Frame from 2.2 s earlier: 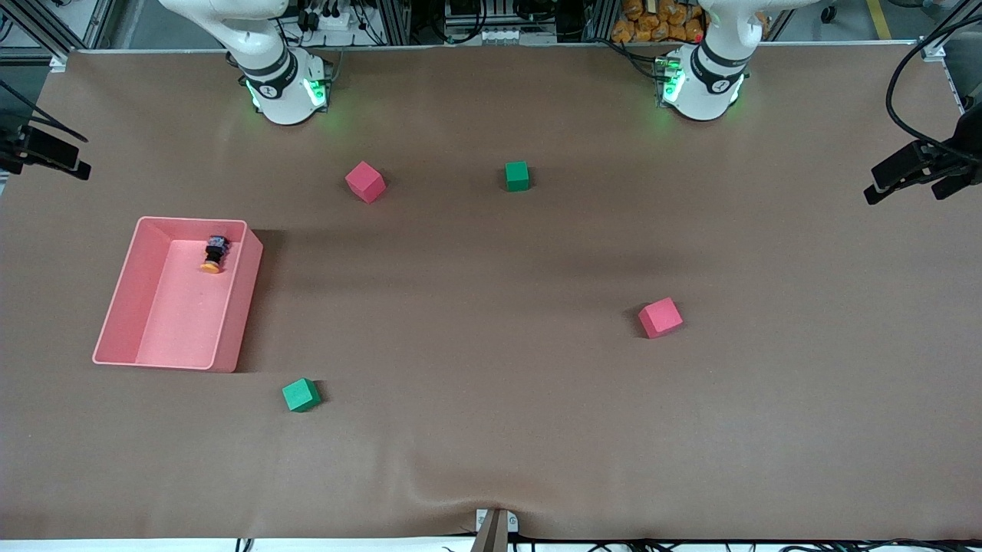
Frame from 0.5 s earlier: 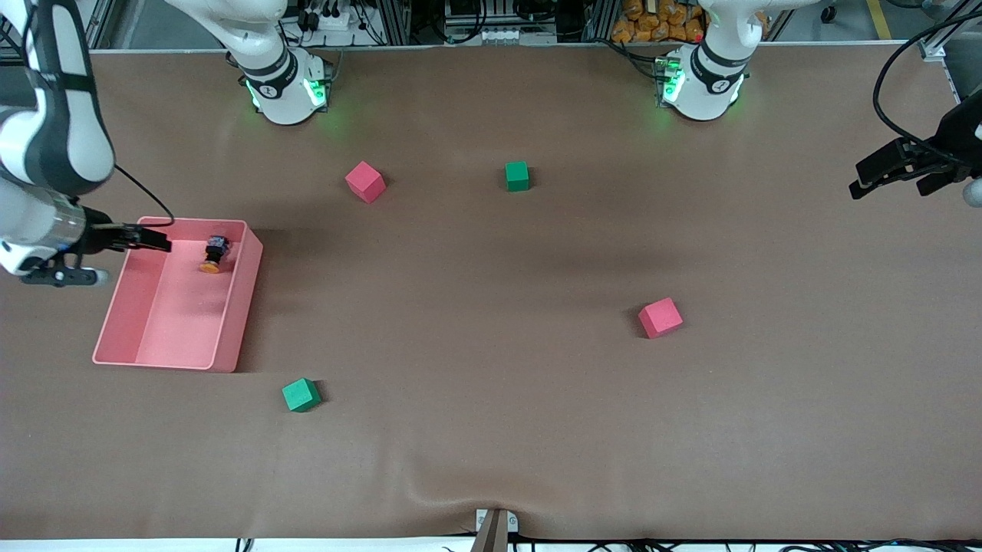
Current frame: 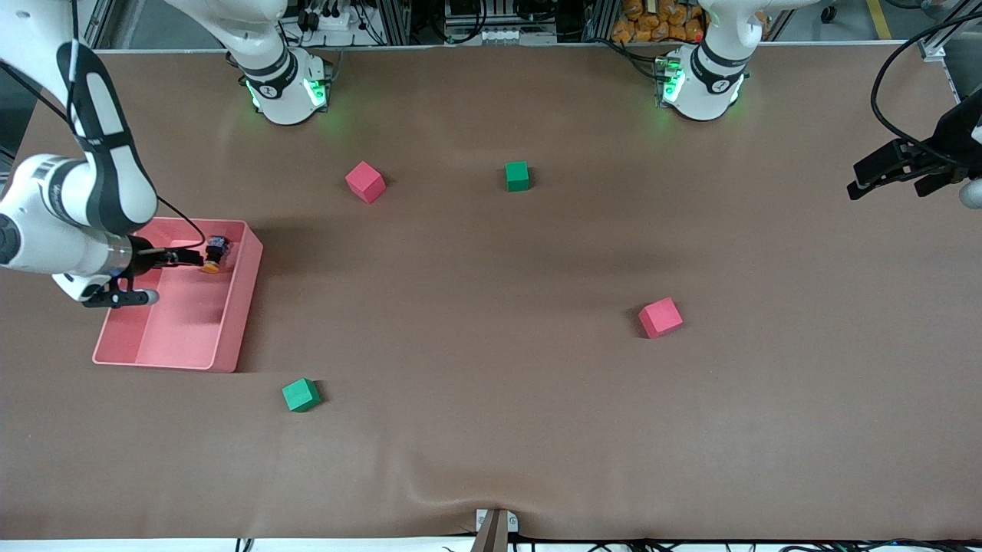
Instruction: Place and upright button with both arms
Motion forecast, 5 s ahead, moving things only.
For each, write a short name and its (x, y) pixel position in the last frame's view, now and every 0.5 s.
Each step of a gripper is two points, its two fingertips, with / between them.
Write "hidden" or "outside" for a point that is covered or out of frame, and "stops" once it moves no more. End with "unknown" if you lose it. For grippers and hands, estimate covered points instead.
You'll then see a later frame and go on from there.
black button with orange cap: (215, 253) (215, 253) (215, 253) (215, 253) (212, 256) (207, 261) (186, 274) (265, 289) (359, 300) (433, 311) (474, 317)
robot's left gripper: (853, 195)/(915, 191) (849, 198)/(911, 194) (848, 198)/(911, 194) (848, 198)/(910, 194) (848, 198)/(910, 194) (847, 199)/(908, 195) (846, 200)/(907, 196) (844, 201)/(905, 197) (840, 205)/(901, 201) (836, 206)/(896, 203) (833, 209)/(894, 206)
robot's right gripper: (160, 264)/(199, 261) (170, 265)/(207, 262) (183, 256)/(220, 254) (196, 250)/(231, 249) (207, 250)/(225, 249) (202, 255)/(218, 254) (173, 264)/(191, 262) (245, 287)/(265, 281) (390, 278)/(410, 277) (456, 291)/(475, 293) (468, 307)/(486, 309)

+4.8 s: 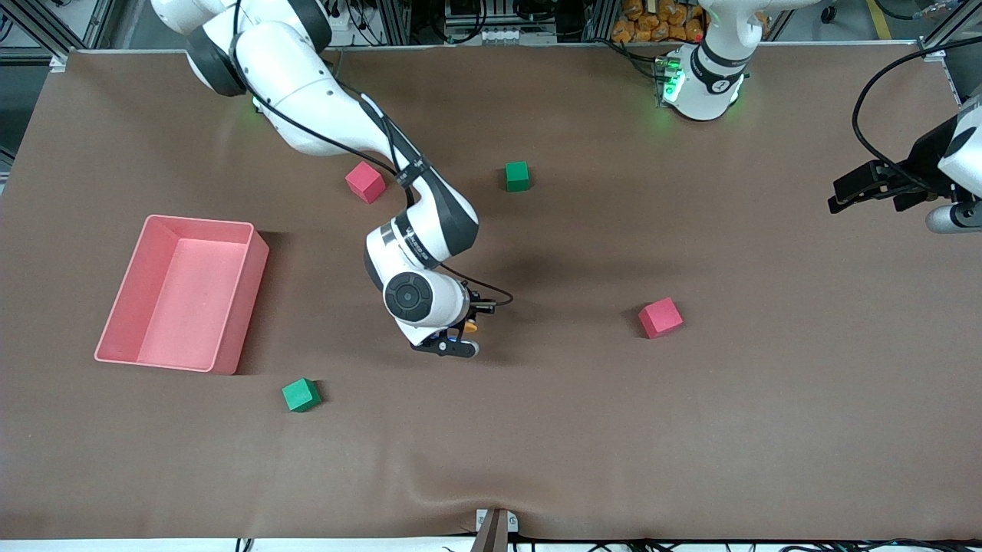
black button with orange cap: (471, 316) (476, 318) (476, 319) (476, 321) (477, 318) (482, 309) (485, 302) stops
robot's left gripper: (834, 208)/(894, 205) (832, 210)/(893, 207) (832, 210)/(892, 207) (832, 210)/(892, 207) (832, 210)/(892, 207) (832, 210)/(892, 207) (827, 212)/(886, 209) (825, 211)/(885, 209) (807, 212)/(866, 212) (750, 240)/(806, 240) (647, 256)/(699, 252)
robot's right gripper: (463, 304)/(482, 306) (469, 307)/(487, 309) (470, 310)/(488, 313) (469, 312)/(487, 315) (469, 309)/(486, 311) (478, 295)/(496, 297) (478, 291)/(496, 293) (473, 290)/(498, 293) (461, 286)/(501, 291) (394, 281)/(439, 291) (273, 287)/(321, 296)

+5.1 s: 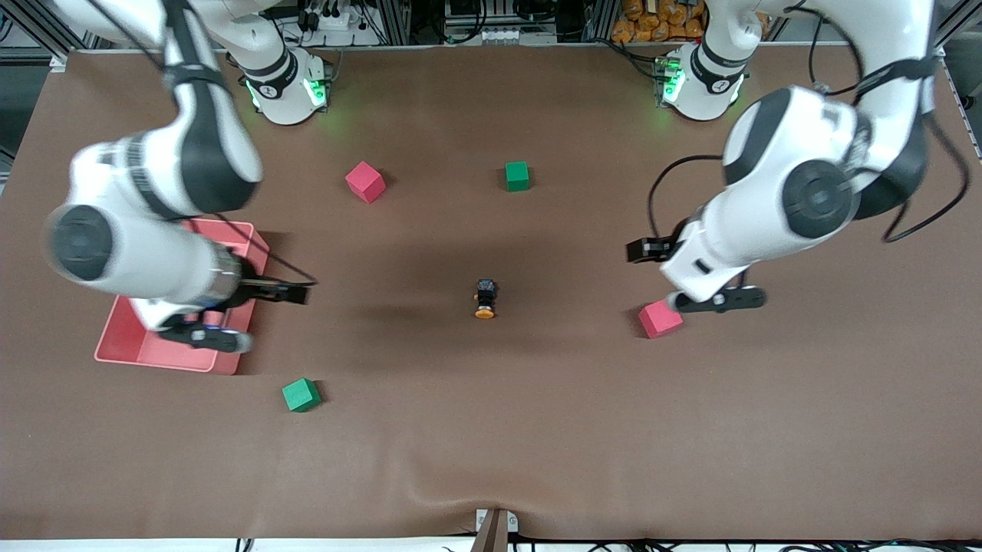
black button with orange cap: (485, 299) (485, 299) (485, 299) (485, 299) hidden hidden hidden hidden hidden hidden (505, 323)
robot's left gripper: (637, 258)/(689, 254) (574, 274)/(622, 274) (512, 277)/(556, 275) (485, 287)/(527, 285) (468, 292)/(509, 291) (465, 291)/(503, 290) (465, 288)/(499, 288) (469, 289)/(499, 289) (476, 290)/(496, 289) (477, 295)/(494, 294) (489, 312)/(507, 307)
robot's right gripper: (256, 289)/(305, 297) (150, 286)/(198, 290) (68, 264)/(121, 265) (69, 220)/(127, 217) (71, 200)/(133, 198) (57, 186)/(118, 187) (46, 179)/(108, 181) (28, 169)/(91, 175) (28, 170)/(90, 175) (23, 173)/(86, 179) (21, 174)/(84, 180)

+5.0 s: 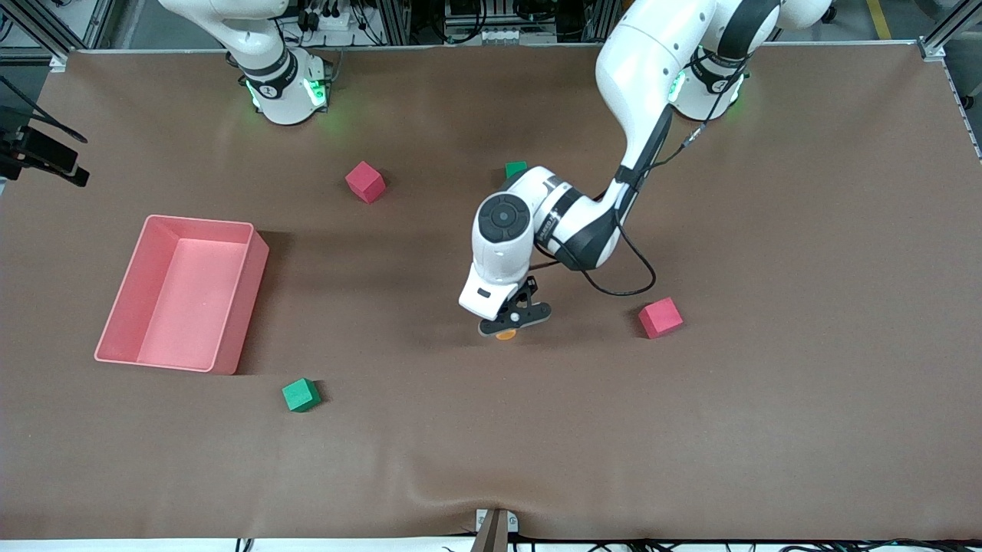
black button with orange cap: (505, 324) (503, 313) (502, 303) (520, 296) (516, 294) (512, 291) stops
robot's left gripper: (489, 312)/(507, 307) (497, 319)/(514, 310) (487, 305)/(502, 295) (510, 302)/(525, 292) (506, 304)/(522, 296) (502, 298)/(517, 291) (502, 300)/(517, 292) (502, 302)/(519, 293) (487, 301)/(520, 284) (482, 281)/(517, 264) (474, 247)/(510, 229)

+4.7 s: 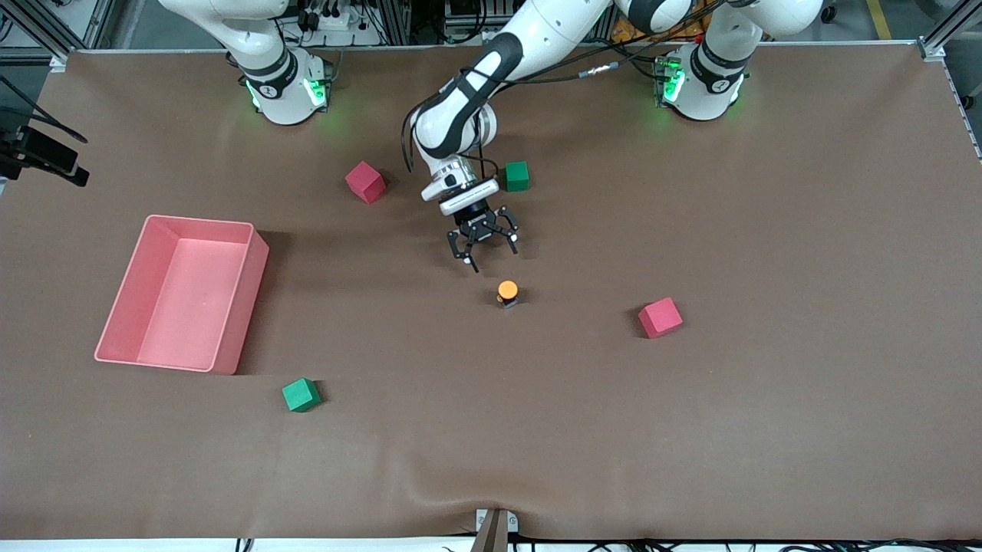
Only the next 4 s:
robot's left gripper: (480, 271)/(515, 253) (471, 236)/(508, 216) (508, 251)/(551, 226) (584, 302)/(634, 278) (703, 327)/(759, 309) (766, 264)/(825, 246) (803, 198)/(864, 181) (872, 185)/(935, 174) (876, 181)/(943, 175)

